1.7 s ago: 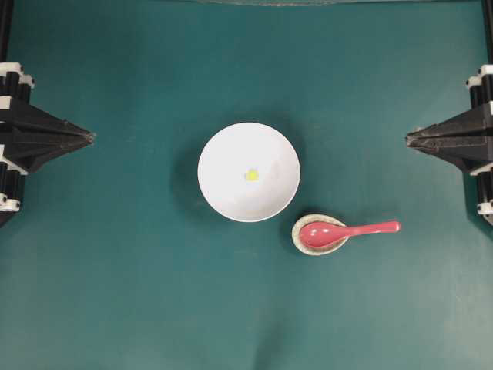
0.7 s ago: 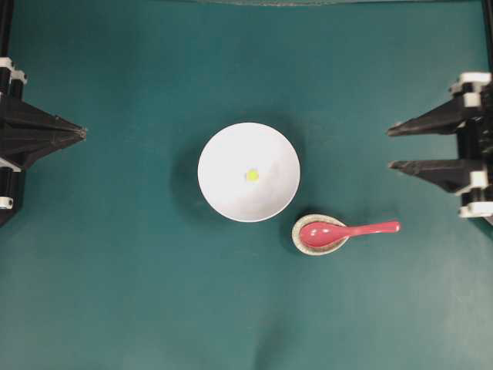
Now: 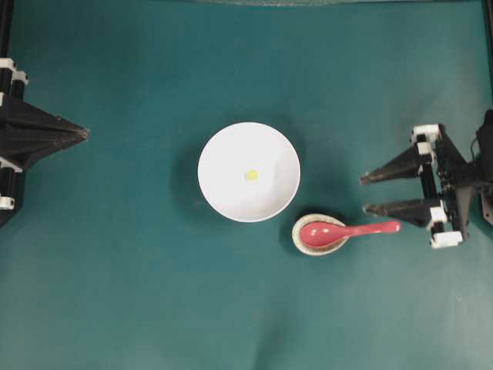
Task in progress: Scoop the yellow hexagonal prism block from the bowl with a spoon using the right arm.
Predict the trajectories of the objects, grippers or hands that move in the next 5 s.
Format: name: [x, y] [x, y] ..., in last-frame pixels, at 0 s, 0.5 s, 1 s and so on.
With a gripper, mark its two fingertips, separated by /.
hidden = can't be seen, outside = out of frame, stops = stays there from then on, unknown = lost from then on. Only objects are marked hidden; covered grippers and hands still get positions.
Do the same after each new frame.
red spoon: [345, 232] [345, 232] [345, 232] [345, 232] [345, 232] [344, 231] [342, 231] [340, 236] [328, 200] [308, 170] [300, 163]
right gripper: [360, 180]/[364, 209] [357, 199]/[360, 226] [354, 215]/[357, 240] [353, 217]/[356, 239] [352, 219]/[354, 238] [351, 221]/[353, 237] [349, 223]/[351, 236] [347, 226]/[349, 241] [337, 192]/[337, 206] [317, 163]/[317, 177] [312, 153]/[310, 167]

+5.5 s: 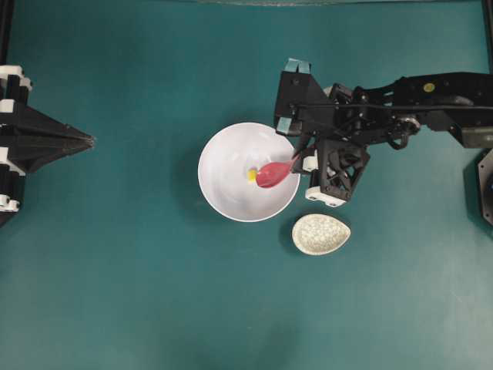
red spoon: [284, 166] [286, 168] [278, 170] [268, 167] [259, 164] [286, 159] [318, 191] [332, 214] [338, 223] [343, 223] [347, 224]
right gripper: [293, 156]/[292, 170] [293, 159]/[292, 173] [288, 161]/[286, 174] [278, 157]/[277, 169] [269, 152]/[267, 163] [304, 146]/[302, 158] [338, 177]/[336, 190] [350, 201]/[348, 212] [355, 210]/[352, 222] [357, 208]/[355, 226] [360, 206]/[358, 229]

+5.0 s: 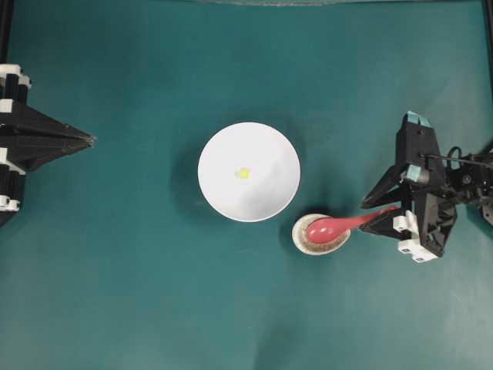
red spoon: [347, 224] [346, 228] [344, 232] [344, 232] [344, 232] [344, 232] [344, 232] [344, 232] [344, 233] [339, 226] [328, 198]
left gripper: [95, 139]/[95, 143] [95, 139]/[95, 143] [95, 139]/[95, 143] [95, 139]/[95, 143] [95, 130]/[95, 135] [96, 122]/[96, 126] stops
right gripper: [360, 206]/[358, 229] [352, 200]/[352, 225] [347, 196]/[349, 222] [351, 204]/[356, 228] [353, 212]/[357, 236] [354, 219]/[357, 241] [353, 220]/[355, 242] [351, 222]/[353, 242] [350, 224]/[352, 242] [347, 218]/[348, 232] [337, 190]/[337, 205]

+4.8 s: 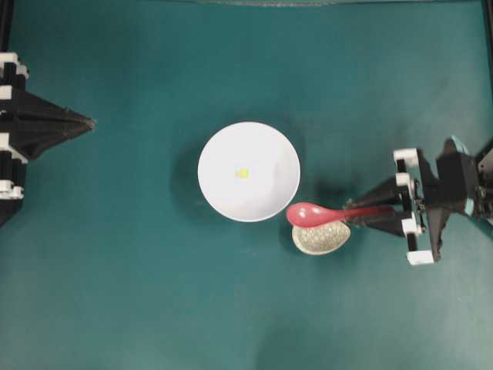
red spoon: [336, 214] [317, 177] [305, 171] [292, 166] [284, 164] [270, 169] [256, 167] [248, 164] [244, 162] [249, 161] [266, 162]
yellow hexagonal block: [243, 173] [243, 173] [243, 173] [243, 173] [243, 173] [235, 171] [221, 165] [214, 162] [211, 160] [217, 160] [234, 162]
right gripper: [344, 206]/[344, 221] [327, 169]/[327, 183] [314, 163]/[313, 177] [300, 158]/[299, 172] [290, 156]/[288, 170] [276, 161]/[275, 174] [262, 159]/[261, 172] [256, 157]/[254, 170] [252, 156]/[250, 167] [258, 155]/[256, 167] [275, 154]/[275, 168]

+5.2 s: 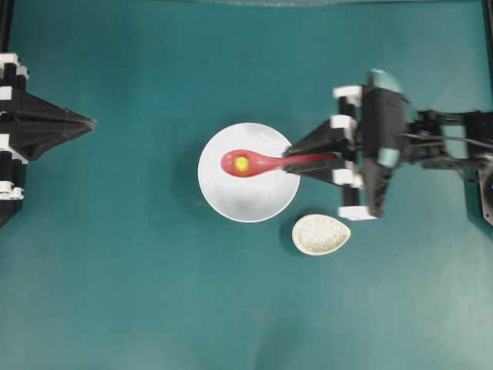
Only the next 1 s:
red spoon: [273, 162] [289, 159] [290, 160]
yellow hexagonal block: [241, 163] [258, 158] [259, 158]
right gripper: [283, 153]/[283, 169] [296, 150]/[296, 166] [297, 150]/[297, 166]

